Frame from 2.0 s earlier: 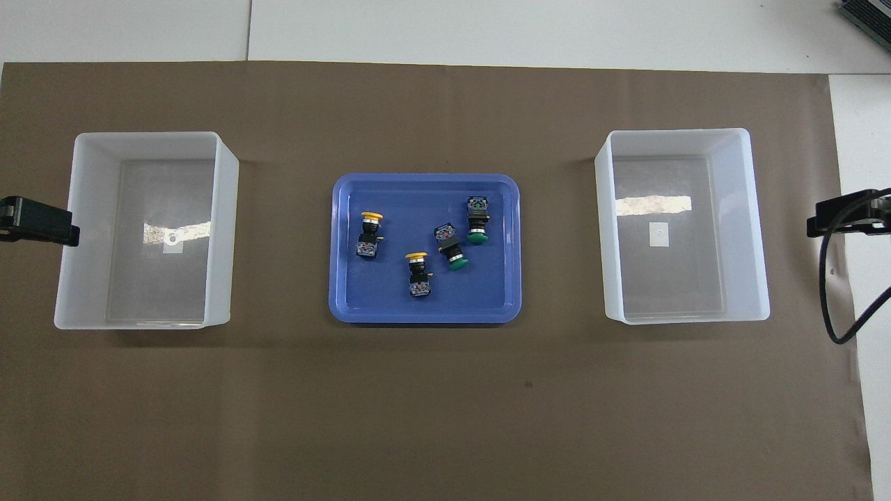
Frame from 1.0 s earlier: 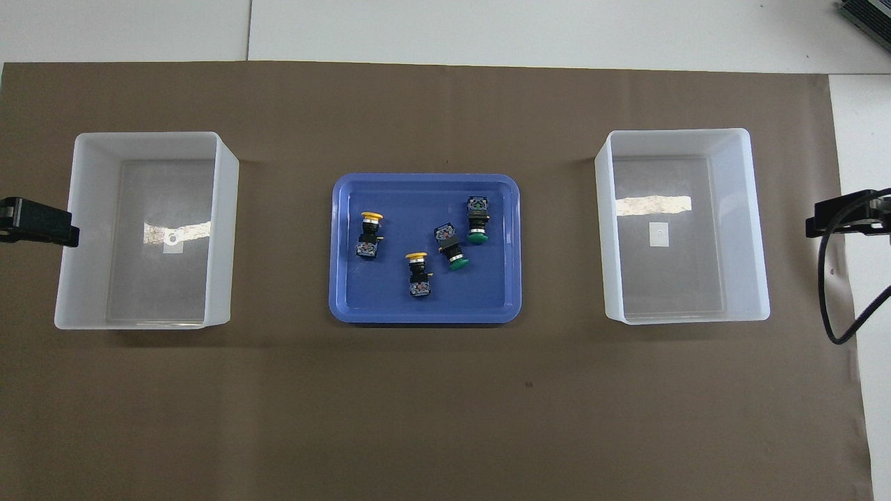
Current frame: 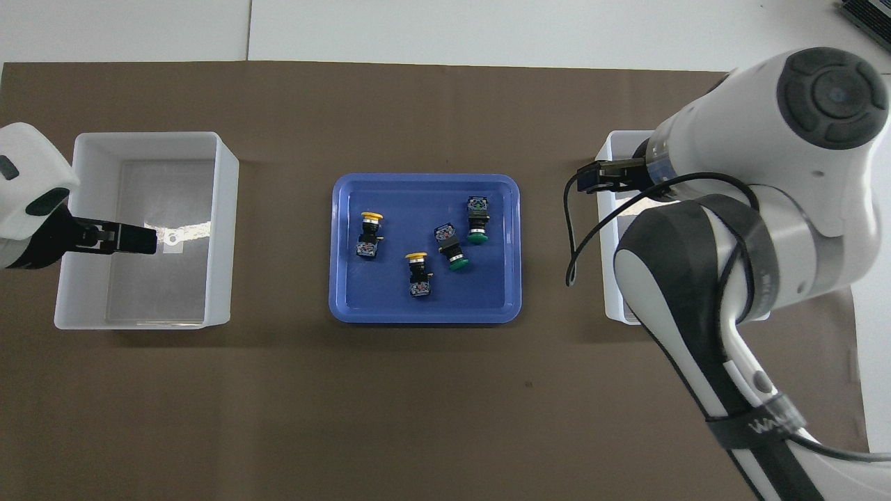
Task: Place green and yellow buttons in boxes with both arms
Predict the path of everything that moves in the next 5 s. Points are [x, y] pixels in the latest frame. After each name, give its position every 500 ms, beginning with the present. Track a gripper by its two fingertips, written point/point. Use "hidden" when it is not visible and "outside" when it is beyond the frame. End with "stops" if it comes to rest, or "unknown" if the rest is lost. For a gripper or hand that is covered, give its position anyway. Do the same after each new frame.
yellow push button: [369, 234] [369, 234] [369, 234] [369, 234] hidden hidden hidden [230, 180] [183, 181] [144, 191] [174, 204]
green push button: [477, 220] [477, 220] [477, 220] [477, 220] hidden [477, 220] [514, 202] [615, 188] [676, 191] [678, 198] [678, 200]
robot's left gripper: [151, 243]/[77, 238] [254, 251]/[190, 245] [346, 238]/[291, 235] [367, 247]/[318, 243] [390, 246]/[342, 242] [392, 247]/[354, 245] [374, 233]/[352, 233] [294, 207]/[270, 206] [190, 190]/[165, 191] [158, 215]/[134, 215] [189, 219]/[167, 218]
robot's right gripper: [653, 183]/[590, 185] [546, 185]/[494, 185] [514, 198]/[464, 198] [507, 201]/[461, 201] [497, 204]/[458, 206] [492, 210]/[469, 211] [503, 202]/[481, 200] [632, 165]/[608, 164] [695, 180]/[672, 183] [687, 189]/[667, 191] [703, 178]/[657, 185]

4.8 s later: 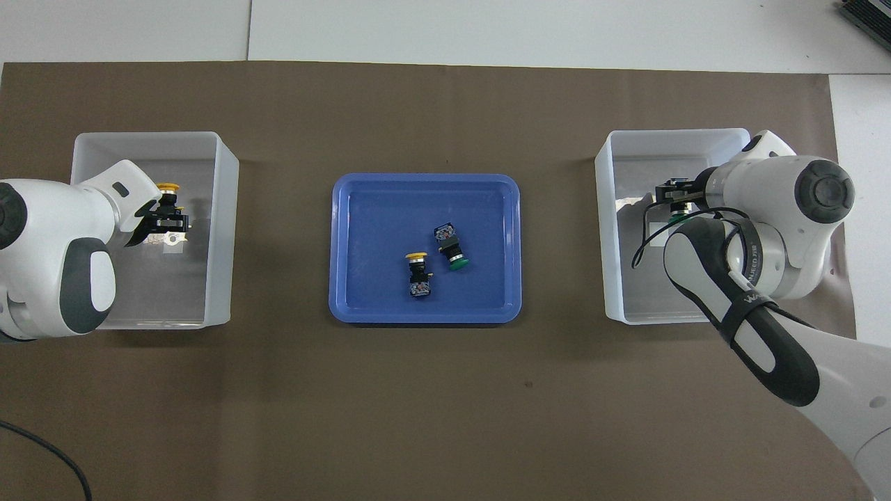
yellow push button: [167, 206] [186, 202] [192, 200] [192, 200] hidden hidden [192, 200] stops
green push button: [450, 246] [450, 246] [450, 246] [450, 246] [450, 246] [451, 244] [472, 232] [592, 173] [662, 189] [660, 246] [659, 256]
robot's left gripper: [181, 221]/[158, 220] [204, 215]/[182, 213] [207, 201]/[160, 198] [201, 197]/[145, 191] [216, 215]/[155, 208] [284, 234]/[225, 230] [342, 256]/[286, 251] [389, 278]/[335, 275] [425, 290]/[375, 291] [439, 277]/[396, 281] [419, 272]/[397, 275]
robot's right gripper: [693, 185]/[662, 189] [689, 168]/[635, 176] [543, 192]/[491, 204] [472, 221]/[425, 237] [472, 229]/[427, 245] [471, 233]/[436, 246] [471, 227]/[451, 234] [598, 169]/[575, 171] [670, 183]/[648, 187] [667, 243]/[646, 246] [674, 247]/[648, 252]

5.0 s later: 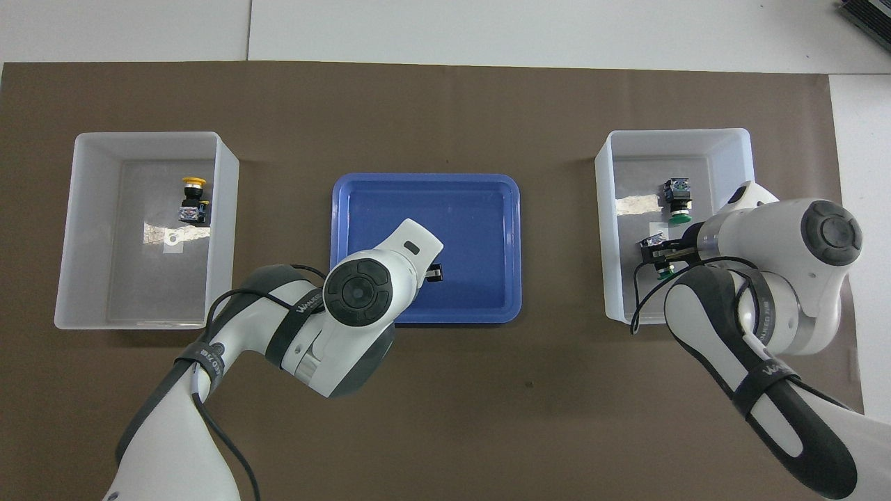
yellow push button: hidden [262, 212] [184, 197] [144, 190] [154, 190] [164, 189] stops
robot's left gripper: [416, 269]/[394, 272] [317, 231]/[293, 235] [193, 196]/[167, 195] [152, 193]/[127, 189] [163, 192]/[139, 188] [174, 192]/[121, 182] [149, 211]/[90, 200] [188, 235]/[122, 234] [136, 209]/[56, 207] [117, 214]/[38, 207] [92, 212]/[12, 208]
robot's right gripper: [675, 247]/[647, 252] [697, 221]/[647, 221] [759, 221]/[702, 213] [813, 258]/[748, 252] outside/[821, 249] outside/[829, 232] [886, 238]/[807, 232] [873, 236]/[794, 232] stops

